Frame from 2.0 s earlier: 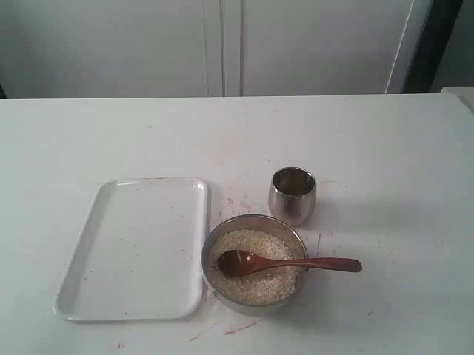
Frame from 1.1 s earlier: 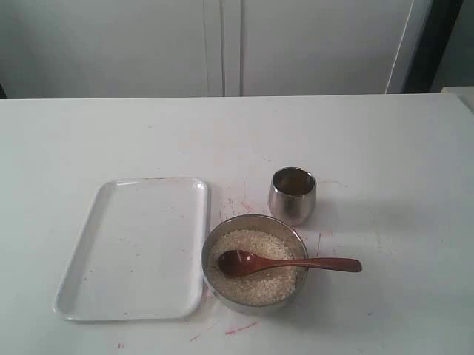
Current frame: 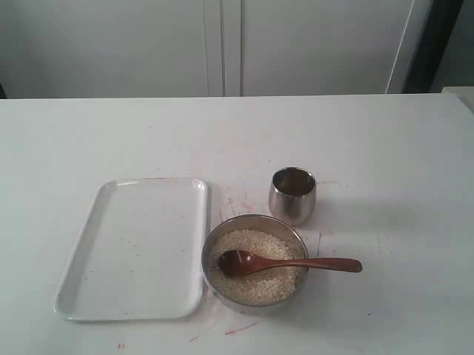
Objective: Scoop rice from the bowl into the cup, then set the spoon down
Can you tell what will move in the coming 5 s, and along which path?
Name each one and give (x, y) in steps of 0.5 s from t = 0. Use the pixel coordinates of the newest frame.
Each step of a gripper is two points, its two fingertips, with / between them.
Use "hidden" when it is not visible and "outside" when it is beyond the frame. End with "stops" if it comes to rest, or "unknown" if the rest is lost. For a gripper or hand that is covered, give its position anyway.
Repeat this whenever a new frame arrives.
robot's right gripper: outside outside outside (360, 127)/(360, 127) (341, 222)/(341, 222) (359, 257)/(359, 257) (348, 281)/(352, 235) (344, 290)/(348, 244) (352, 295)/(351, 249) (349, 296)/(347, 255) (348, 289)/(347, 260)

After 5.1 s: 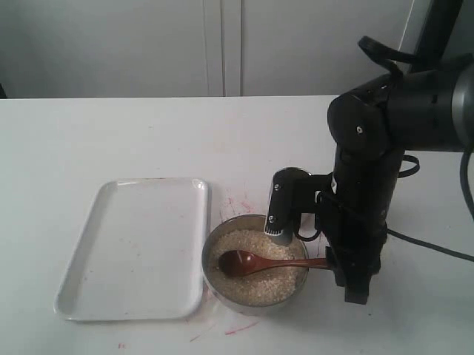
brown wooden spoon: (285, 263) (285, 263) (285, 263) (285, 262) (289, 262) (297, 254) (302, 233) (295, 227) (293, 227) (293, 229) (302, 246)
robot's right gripper: (348, 288)/(346, 259) (343, 291)/(343, 262) (327, 279)/(328, 251) (330, 276)/(330, 259) (337, 282)/(336, 268) (346, 268)/(345, 253) (374, 232)/(373, 215) (341, 236)/(336, 218) (337, 221)/(333, 205) (335, 224)/(332, 208) (351, 240)/(347, 224)

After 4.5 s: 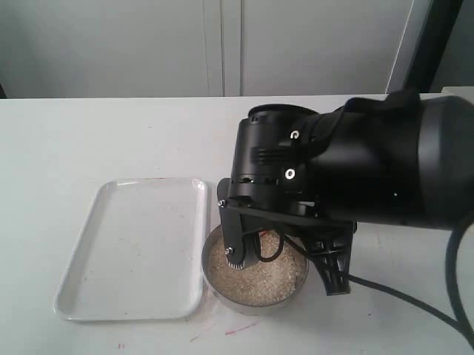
brown wooden spoon: (293, 229) (302, 246) (307, 259) (308, 268) (309, 276) (311, 283) (315, 274) (313, 277) (310, 283) (311, 282) (325, 254)
robot's right gripper: (335, 224)/(332, 208) (351, 240)/(347, 224) (357, 258)/(354, 241) (354, 283)/(354, 265) (354, 300)/(358, 282) (355, 312)/(359, 294) (360, 295)/(361, 277) (359, 298)/(360, 280) (354, 318)/(357, 300) (351, 317)/(357, 299) (361, 294)/(371, 279)

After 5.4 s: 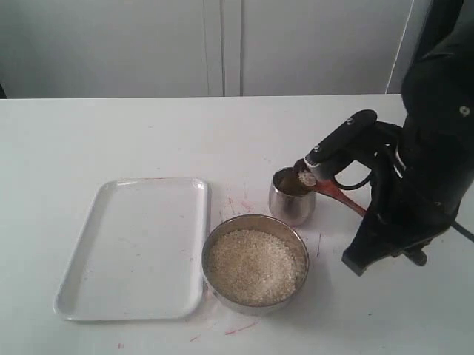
brown wooden spoon: (354, 206) (351, 196) (348, 186) (345, 175) (347, 171) (349, 167) (348, 162) (347, 153) stops
robot's right gripper: (389, 251)/(401, 239) (364, 229)/(374, 219) (372, 214)/(380, 203) (379, 201)/(385, 189) (389, 186)/(393, 173) (393, 182)/(394, 168) (396, 170)/(396, 156) (395, 157)/(392, 143) (393, 153)/(391, 139) (392, 155)/(390, 141) (392, 144)/(387, 130)

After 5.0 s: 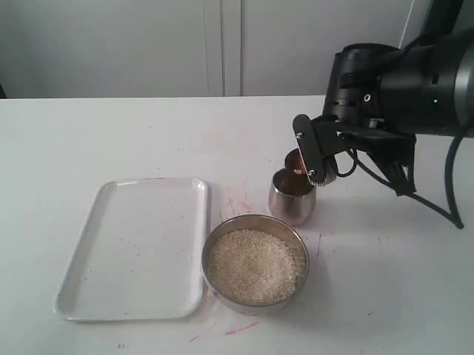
brown wooden spoon: (345, 151) (339, 153) (338, 152) (325, 142) (278, 119) (214, 87) (168, 102) (127, 130) (111, 168) (120, 196) (88, 194)
robot's right gripper: (392, 144)/(387, 130) (379, 137)/(373, 124) (378, 131)/(371, 119) (375, 151)/(374, 137) (322, 156)/(329, 142) (226, 154)/(241, 149) (151, 122)/(168, 128) (85, 164)/(105, 169) (96, 220)/(113, 222) (113, 252)/(129, 254) (69, 240)/(86, 238)

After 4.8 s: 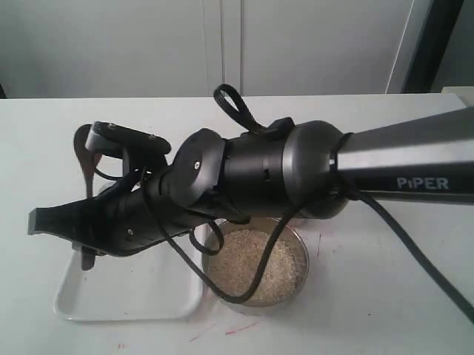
brown wooden spoon: (88, 192) (89, 197) (91, 207) (102, 218) (109, 225) (114, 232) (120, 231) (123, 234) (126, 238) (128, 241) (130, 244)
robot's right gripper: (77, 242)/(94, 242) (92, 241)/(107, 233) (94, 257)/(111, 253) (102, 267)/(118, 262) (121, 273)/(136, 268) (120, 275)/(135, 270) (134, 275)/(148, 269) (136, 277)/(151, 271) (137, 281)/(151, 274) (143, 287)/(157, 281) (138, 289)/(160, 278)

